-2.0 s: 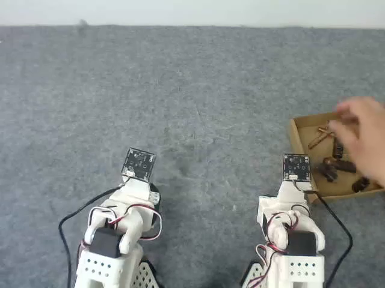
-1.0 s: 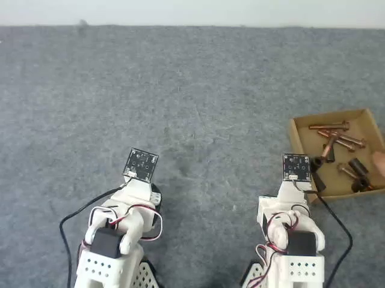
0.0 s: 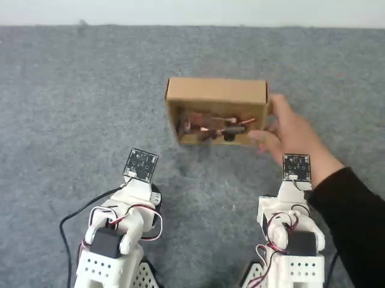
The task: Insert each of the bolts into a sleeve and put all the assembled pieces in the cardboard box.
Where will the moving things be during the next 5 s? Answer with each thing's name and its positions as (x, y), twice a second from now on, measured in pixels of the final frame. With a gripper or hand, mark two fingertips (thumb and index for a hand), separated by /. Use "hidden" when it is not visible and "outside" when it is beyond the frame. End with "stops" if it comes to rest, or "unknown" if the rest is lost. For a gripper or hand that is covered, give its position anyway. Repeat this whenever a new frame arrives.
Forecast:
cardboard box: (217, 111) (233, 86) (231, 88) stops
copper bolt: (221, 119) (217, 136) stops
copper bolt: (239, 125) (245, 149) stops
copper bolt: (194, 126) (192, 160) (191, 161) stops
copper bolt: (208, 121) (214, 165) stops
copper bolt: (214, 130) (201, 181) stops
black sleeve: (182, 127) (188, 143) stops
black sleeve: (205, 135) (196, 161) (199, 161) stops
black sleeve: (214, 133) (220, 172) stops
black sleeve: (229, 136) (248, 187) (249, 189) stops
black sleeve: (235, 130) (261, 152) stops
left gripper: (143, 180)/(149, 181) (143, 180)/(149, 181) (143, 180)/(149, 181) (143, 180)/(149, 181) (143, 180)/(149, 181) (143, 180)/(149, 181) (143, 180)/(149, 181) (143, 180)/(149, 181) (139, 172)/(147, 173) (133, 160)/(143, 160) (126, 147)/(139, 147)
hand on the right: (249, 134)/(269, 97) (262, 109)/(280, 79) (307, 155)/(324, 125) (344, 192)/(359, 162) outside outside outside outside outside outside outside

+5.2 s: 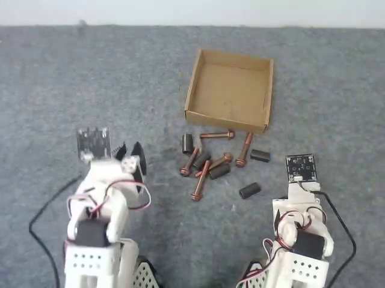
black sleeve: (260, 155) (260, 155) (260, 155) hidden hidden hidden hidden hidden (289, 164) (291, 164) (297, 164)
left gripper: (124, 142)/(138, 142) (123, 148)/(135, 146) (122, 152)/(134, 150) (122, 152)/(134, 150) (121, 150)/(133, 150) (121, 150)/(133, 149) (121, 150)/(133, 150) (121, 151)/(133, 150) (133, 152)/(145, 152) (189, 151)/(201, 155) (232, 158)/(243, 165)
right gripper: (289, 196)/(295, 195) (285, 187)/(291, 187) (265, 174)/(271, 172) (255, 165)/(265, 161) (256, 163)/(270, 155) (256, 162)/(270, 151) (258, 161)/(270, 152) (265, 161)/(277, 156) (285, 159)/(298, 160) (287, 159)/(299, 160) (292, 159)/(305, 161)

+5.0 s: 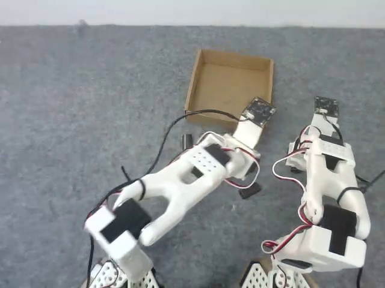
left gripper: (232, 158)/(243, 165) (233, 153)/(245, 160) (236, 150)/(247, 156) (227, 144)/(234, 148) (200, 130)/(207, 133) (211, 143)/(222, 148) (225, 149)/(237, 157) (232, 150)/(245, 159) (234, 148)/(245, 155) (231, 146)/(237, 150) (199, 143)/(206, 146)

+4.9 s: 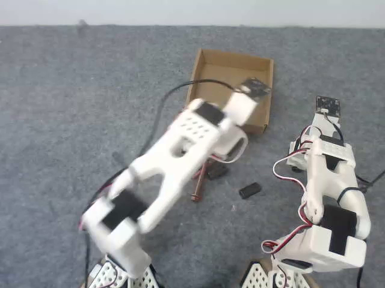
copper bolt: hidden hidden hidden (132, 151) hidden hidden hidden hidden hidden (147, 142) (148, 142)
left gripper: (218, 142)/(224, 146) (125, 148)/(131, 146) (123, 148)/(130, 147) (124, 149)/(131, 150) (126, 152)/(132, 154) (127, 155)/(133, 157) (132, 154)/(138, 156) (143, 145)/(149, 148) (148, 138)/(154, 146) (146, 134)/(151, 147) (141, 131)/(146, 145)

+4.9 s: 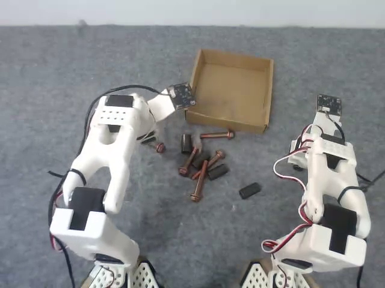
copper bolt: (147, 142) (149, 143) (155, 143) (129, 151) (125, 154) (123, 158) (124, 158) (125, 158) (128, 157) (125, 159) (124, 158)
left gripper: (139, 130)/(145, 143) (150, 137)/(151, 152) (154, 139)/(159, 146) (127, 143)/(134, 143) (122, 146)/(128, 146) (120, 151)/(126, 151) (121, 151)/(128, 151) (123, 150)/(129, 151) (125, 149)/(132, 150) (122, 151)/(128, 152) (121, 151)/(128, 151)
right gripper: (294, 157)/(307, 159) (294, 157)/(307, 159) (294, 157)/(307, 159) (294, 157)/(307, 159) (294, 157)/(307, 159) (294, 157)/(307, 159) (294, 157)/(307, 159) (294, 157)/(307, 159) (294, 157)/(307, 159) (296, 156)/(309, 158) (289, 168)/(299, 161)

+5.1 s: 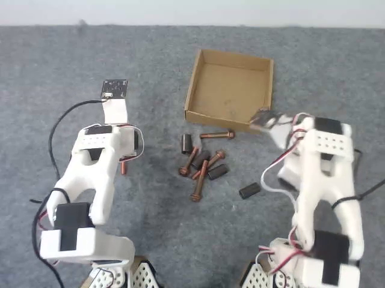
right gripper: (288, 172)/(296, 162) (262, 197)/(265, 184) (265, 201)/(267, 188) (267, 205)/(269, 192) (274, 204)/(279, 192) (298, 188)/(308, 181) (318, 183)/(330, 179) (339, 177)/(351, 177) (345, 181)/(357, 182) (343, 184)/(356, 186) (343, 185)/(356, 186)

